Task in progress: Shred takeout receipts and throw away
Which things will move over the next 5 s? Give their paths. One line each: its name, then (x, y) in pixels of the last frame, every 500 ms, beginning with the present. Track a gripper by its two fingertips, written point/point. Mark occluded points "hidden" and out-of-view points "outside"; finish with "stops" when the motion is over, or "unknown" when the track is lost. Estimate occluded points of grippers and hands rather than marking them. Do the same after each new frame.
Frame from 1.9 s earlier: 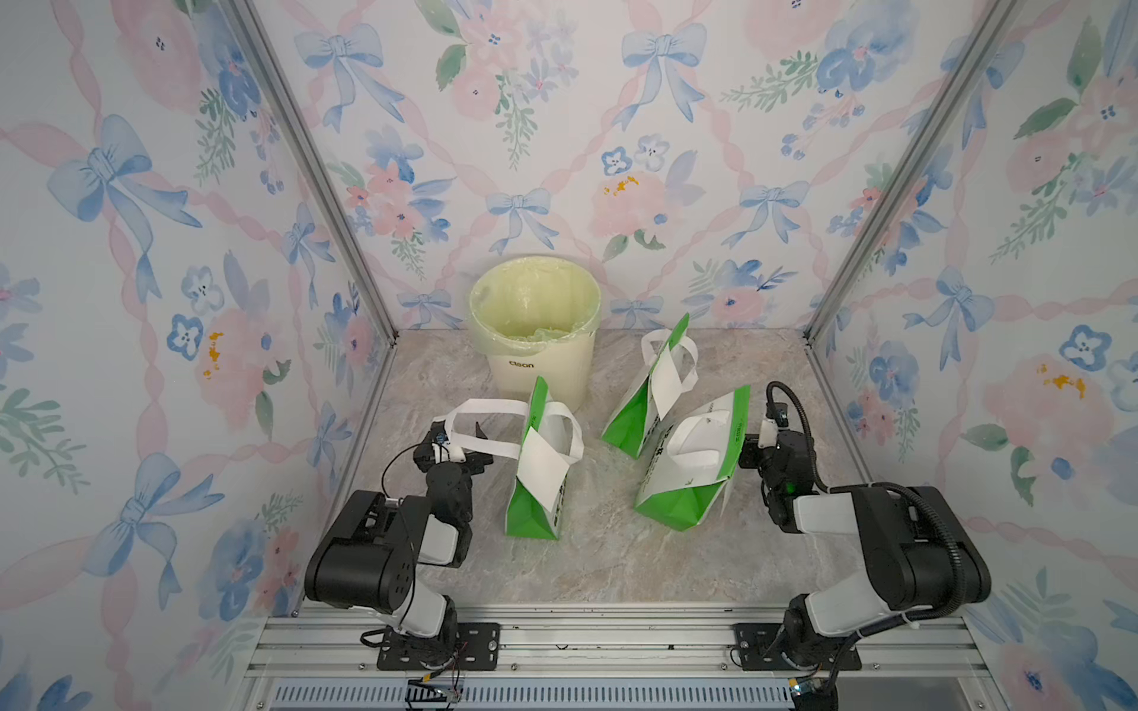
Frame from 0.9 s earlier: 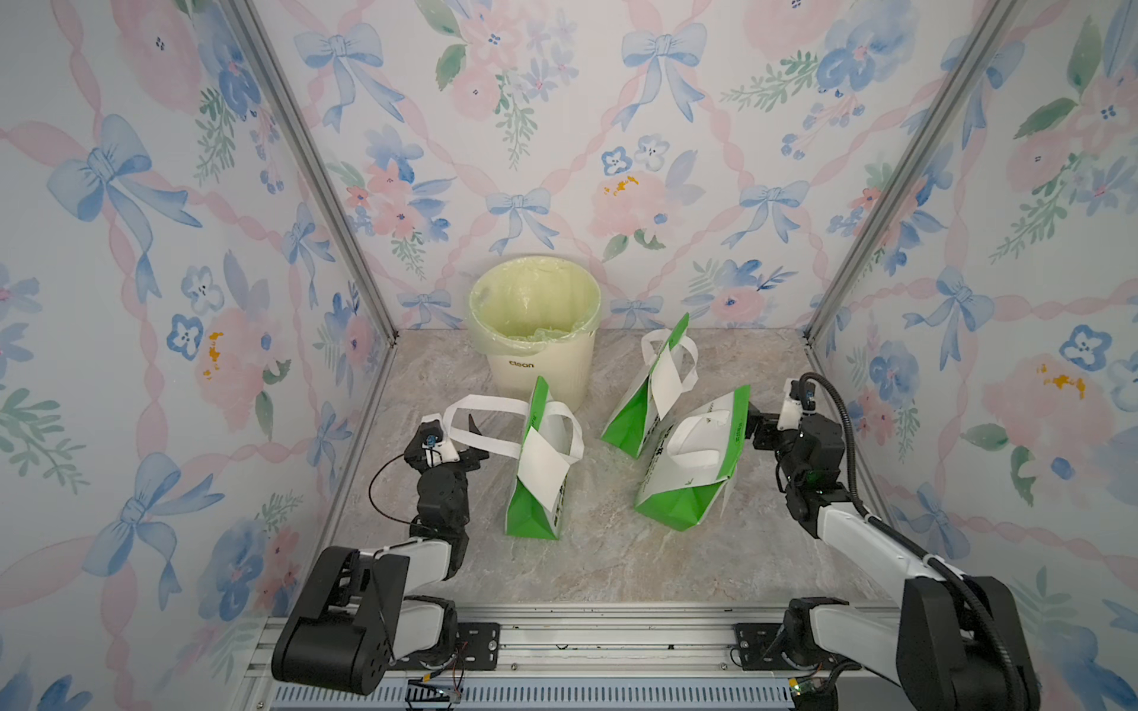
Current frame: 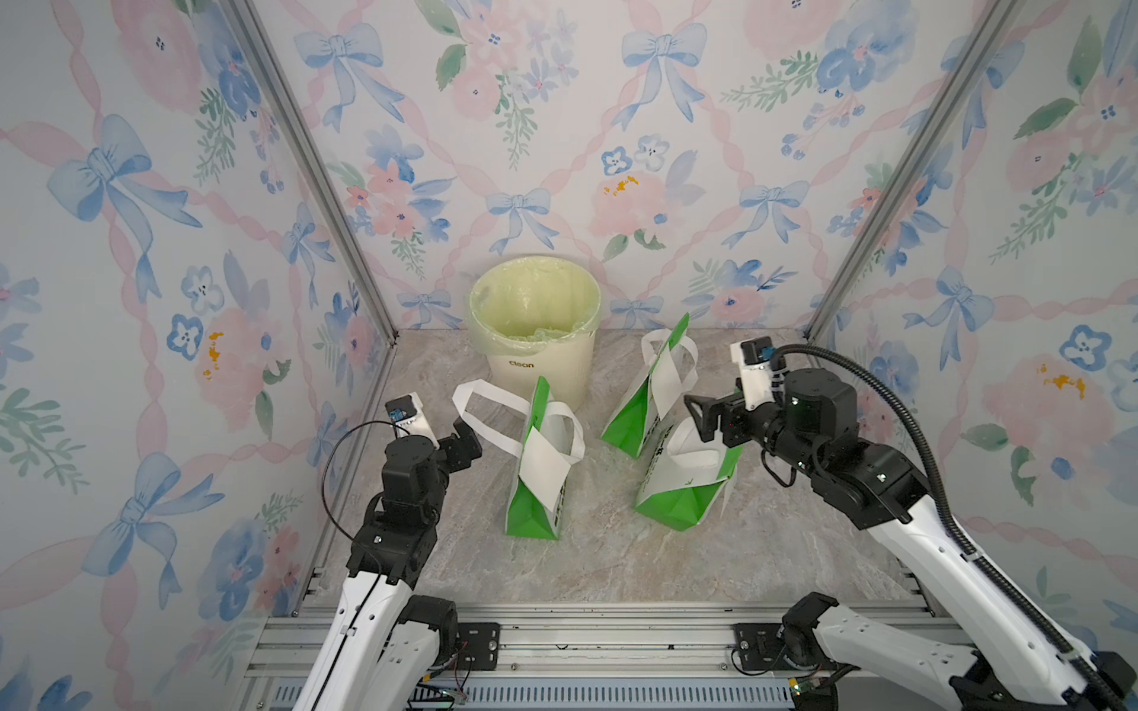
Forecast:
green and white takeout bag: (537, 462) (537, 464) (537, 464) (538, 464) (544, 465) (557, 476) stops
robot's left gripper: (420, 429)/(466, 415) (355, 449)/(401, 420) (488, 397)/(528, 392) (525, 398)/(546, 398) (534, 401)/(535, 401) (514, 417)/(515, 417) stops
robot's right gripper: (686, 397)/(734, 380) (579, 487)/(605, 438) (572, 496)/(599, 450) (591, 474)/(626, 443) (573, 489)/(603, 449) (574, 454)/(601, 449) (562, 460)/(583, 468) (560, 460)/(575, 471) (568, 460)/(581, 471) (568, 461)/(580, 470) (556, 466)/(560, 468)

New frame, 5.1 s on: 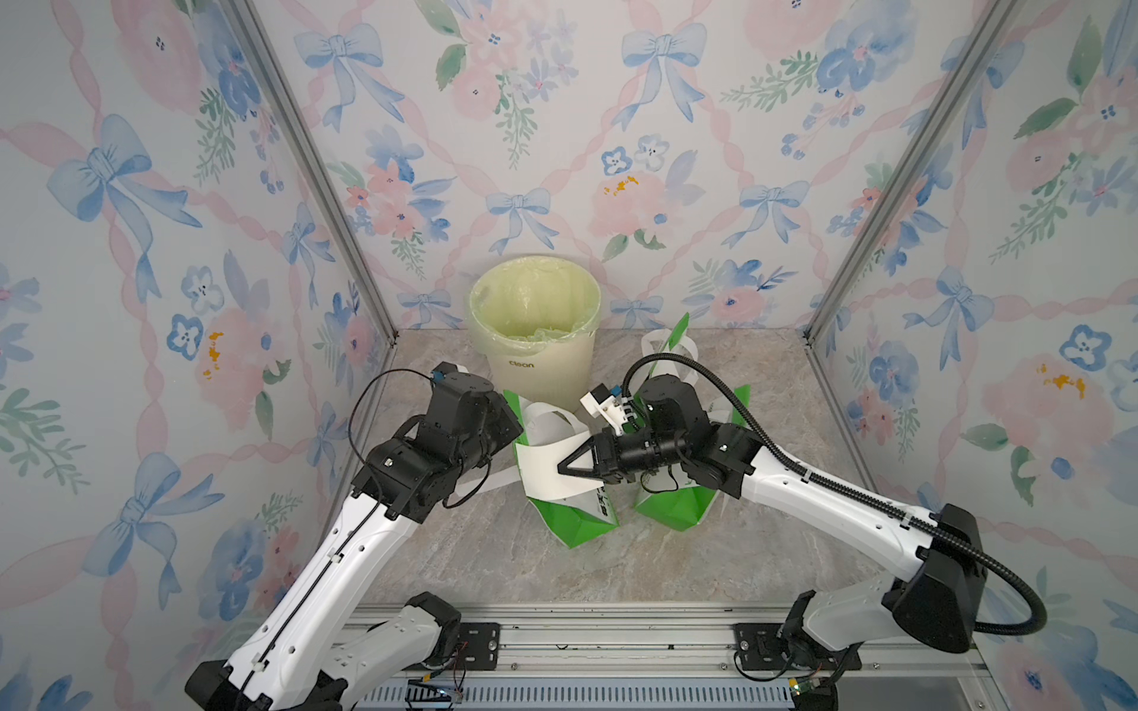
green and white takeout bag: (560, 475) (560, 483) (568, 480) (566, 477) (532, 481) (518, 484) (508, 484) (512, 481) stops
white paper receipt: (557, 467) (557, 464) (562, 461) (567, 464) (596, 433) (606, 427) (605, 428) (616, 408) (623, 387) (619, 381) (614, 379)
robot's left gripper: (511, 416)/(511, 416) (510, 427)/(511, 427) (512, 424)/(513, 423) (510, 424)/(510, 424) (499, 412)/(500, 412) (489, 424)/(501, 421) (453, 404)/(504, 392) (527, 327)/(573, 336) (601, 359)/(620, 368) (603, 353)/(611, 357) (604, 357)/(604, 358)
robot's right gripper: (556, 466)/(559, 467) (553, 464)/(553, 464) (553, 463)/(553, 463) (568, 462)/(568, 462) (606, 424)/(606, 424) (606, 429)/(606, 429) (607, 428)/(607, 428) (628, 393)/(628, 393) (623, 386)/(623, 386) (620, 382)/(620, 382) (620, 380)/(622, 374)

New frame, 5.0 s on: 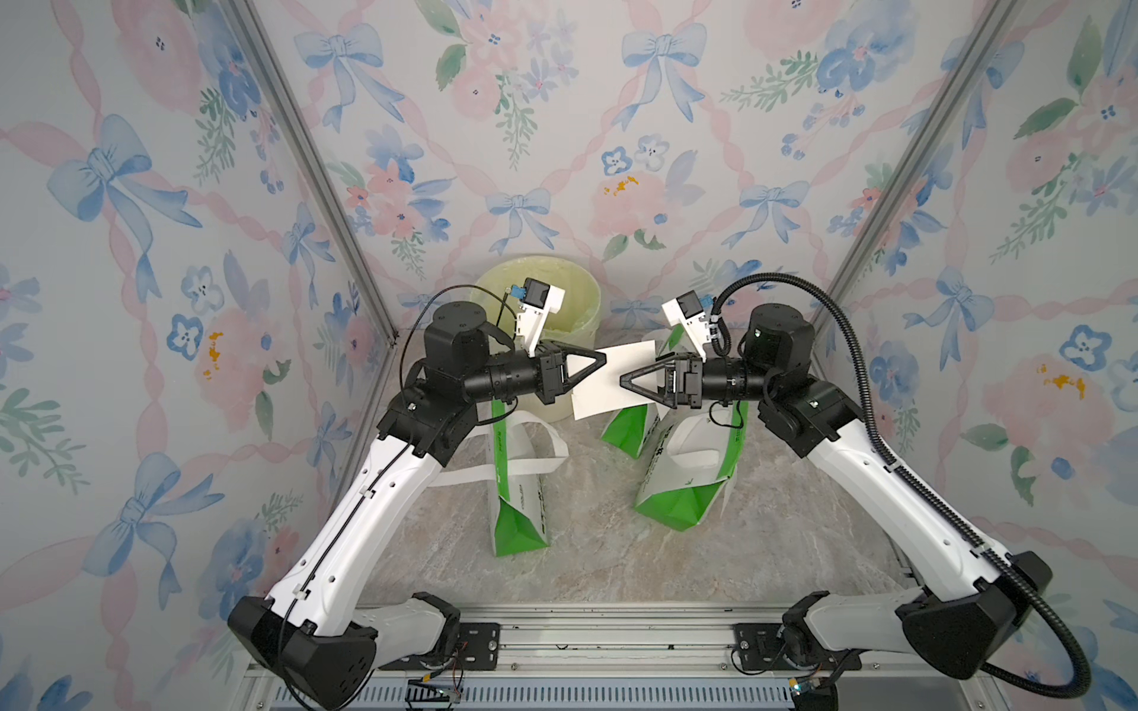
white paper receipt: (613, 379) (613, 391) (615, 391) (617, 396) (617, 396) (616, 400) (615, 404) (603, 388) (569, 348) (553, 345) (537, 350)
robot's left gripper: (604, 358)/(604, 359) (605, 369)/(605, 370) (606, 371)/(606, 371) (605, 371)/(606, 372) (602, 367)/(605, 371) (603, 373)/(603, 374) (608, 390)/(608, 391) (604, 380)/(604, 381) (554, 316)/(554, 316) (528, 315)/(528, 315) (508, 324)/(509, 324)
robot's right gripper: (621, 380)/(623, 373) (621, 364)/(622, 359) (614, 369)/(615, 367) (612, 368)/(612, 368) (611, 370)/(611, 370) (607, 369)/(607, 369) (612, 375)/(612, 375) (629, 382)/(629, 382) (635, 357)/(635, 357) (590, 293)/(590, 293) (553, 266)/(557, 266)

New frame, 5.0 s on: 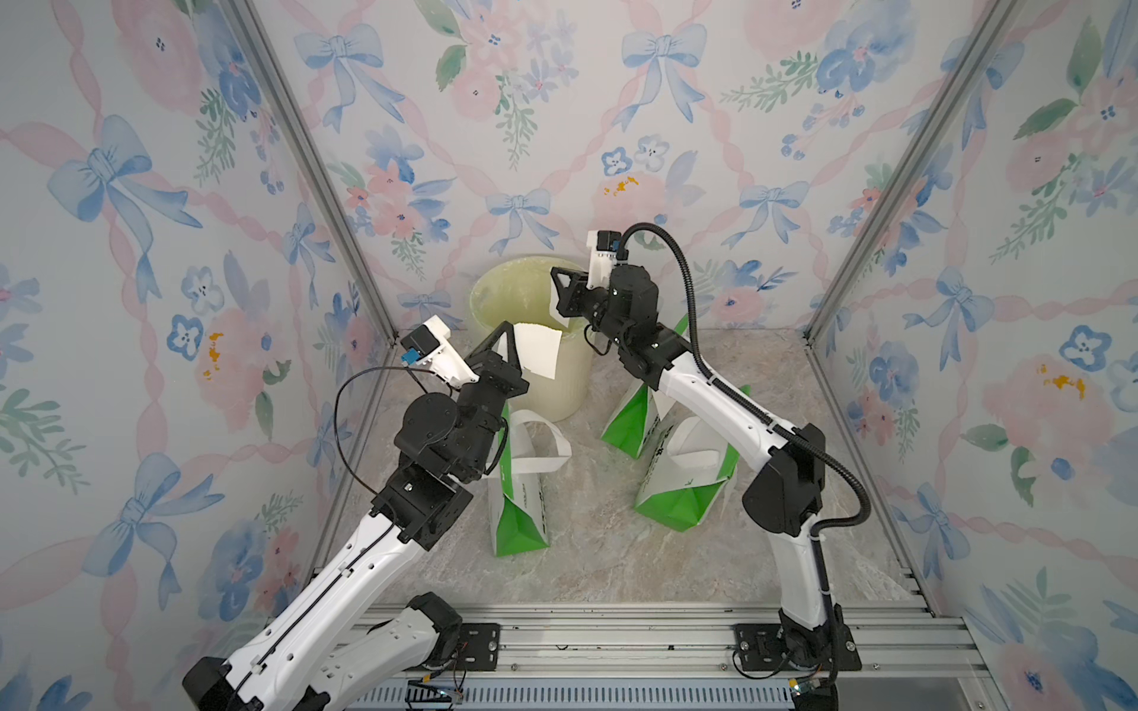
white paper receipt: (537, 350) (533, 350) (575, 350) (600, 364) (603, 371) (605, 373) (605, 368) (606, 363) (620, 352) (629, 336) (586, 321)
robot's left gripper: (508, 324)/(509, 324) (505, 325)/(505, 325) (556, 320)/(556, 320) (582, 331)/(582, 331) (580, 333)/(580, 333) (593, 342)/(596, 343) (593, 337)/(593, 337) (581, 347)/(581, 347) (557, 274)/(558, 274) (527, 287)/(543, 285) (497, 262)/(521, 258)
robot's right gripper: (553, 266)/(557, 266) (538, 282)/(567, 272) (615, 296)/(637, 285) (601, 346)/(609, 343) (597, 343)/(598, 343) (599, 352)/(599, 352) (599, 347)/(599, 347) (587, 346)/(587, 345) (641, 313)/(641, 313) (639, 314)/(639, 314) (585, 288)/(585, 288)

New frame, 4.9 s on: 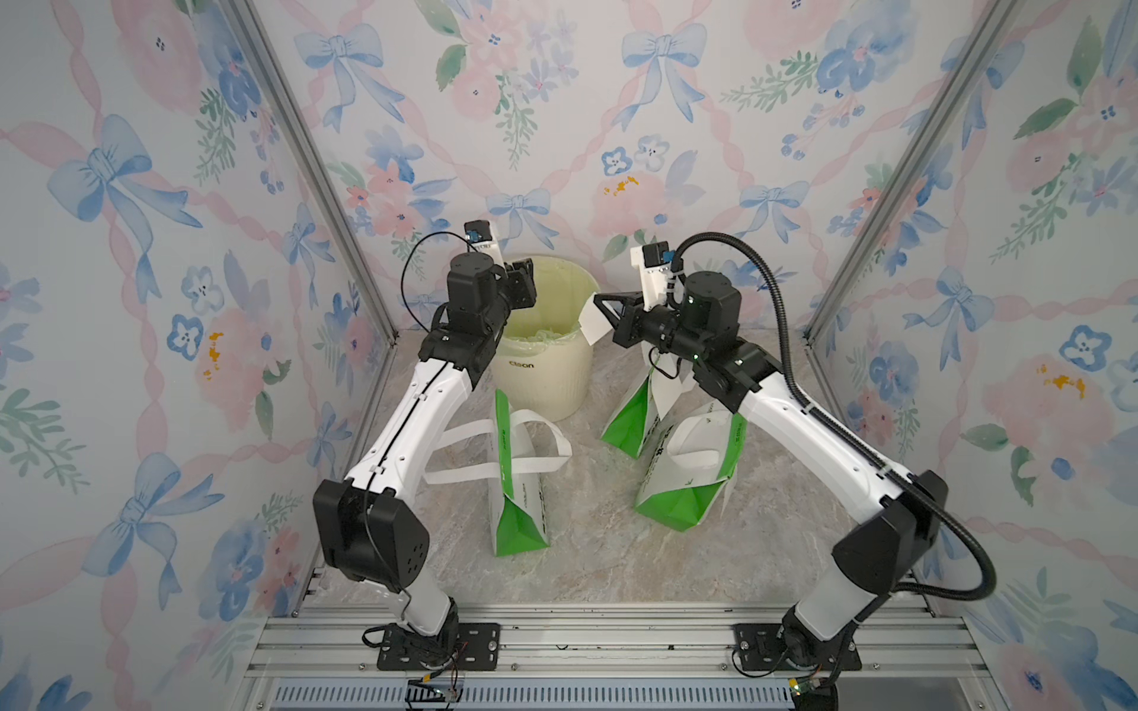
white paper receipt: (594, 322) (557, 316) hidden hidden hidden hidden hidden hidden hidden hidden hidden
robot's left gripper: (508, 266)/(530, 262) (478, 305)/(502, 302) (497, 326)/(519, 326) (618, 356)/(640, 365) (638, 369)/(661, 377) (642, 370)/(665, 377) (637, 365)/(660, 371) (630, 361)/(653, 366) (633, 363)/(655, 371) (643, 364)/(663, 373) (654, 363)/(665, 368)
robot's right gripper: (596, 295)/(596, 295) (555, 285)/(565, 282) (574, 291)/(594, 283) (690, 331)/(712, 326) (681, 363)/(699, 361) (667, 365)/(678, 359) (666, 371)/(672, 368) (666, 371)/(672, 368) (667, 367)/(675, 362) (668, 368)/(675, 365) (669, 376)/(674, 373)

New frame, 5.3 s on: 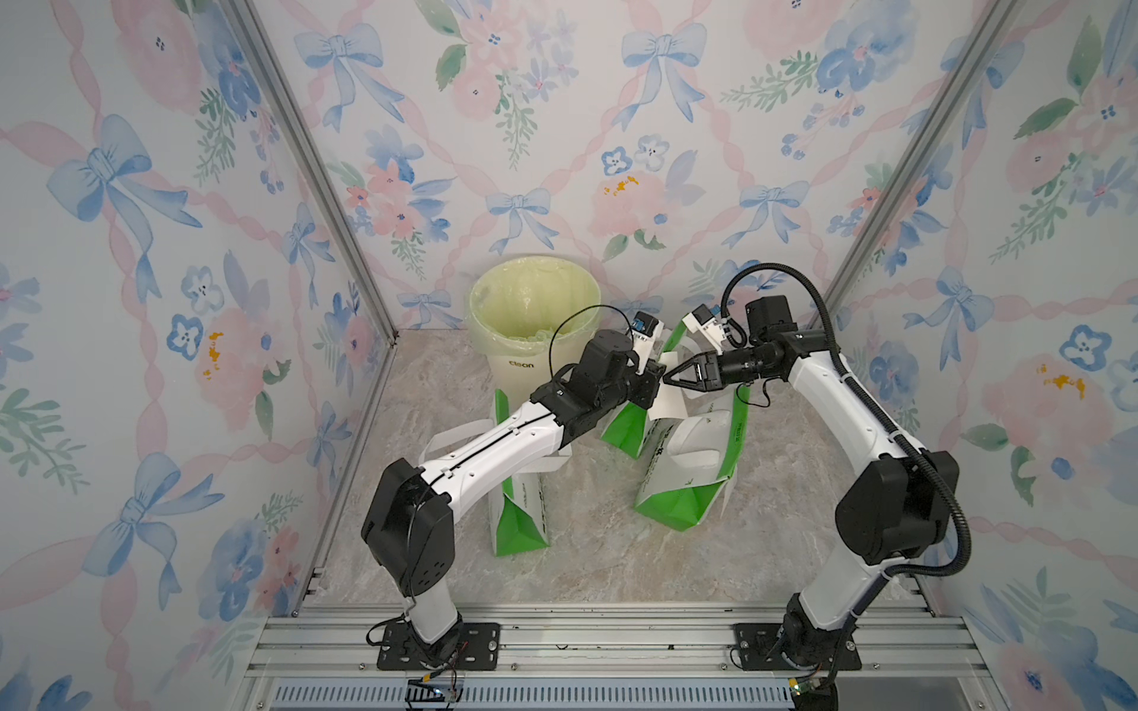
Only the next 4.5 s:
white paper receipt: (667, 391) (670, 385) (672, 381) (672, 384) (674, 384) (679, 380) (685, 382) (681, 391) (679, 392) (689, 380)
robot's left gripper: (655, 364)/(665, 369) (624, 351)/(646, 364) (612, 366)/(635, 389) (630, 378)/(645, 399) (647, 387)/(647, 387) (643, 385)/(644, 386) stops
robot's right gripper: (663, 378)/(667, 376) (664, 374)/(664, 374) (667, 362)/(667, 362) (667, 367)/(667, 367) (667, 366)/(667, 366) (679, 352)/(679, 352) (683, 358)/(683, 358) (665, 370)/(674, 367) (663, 364)/(663, 364) (683, 345)/(683, 345)

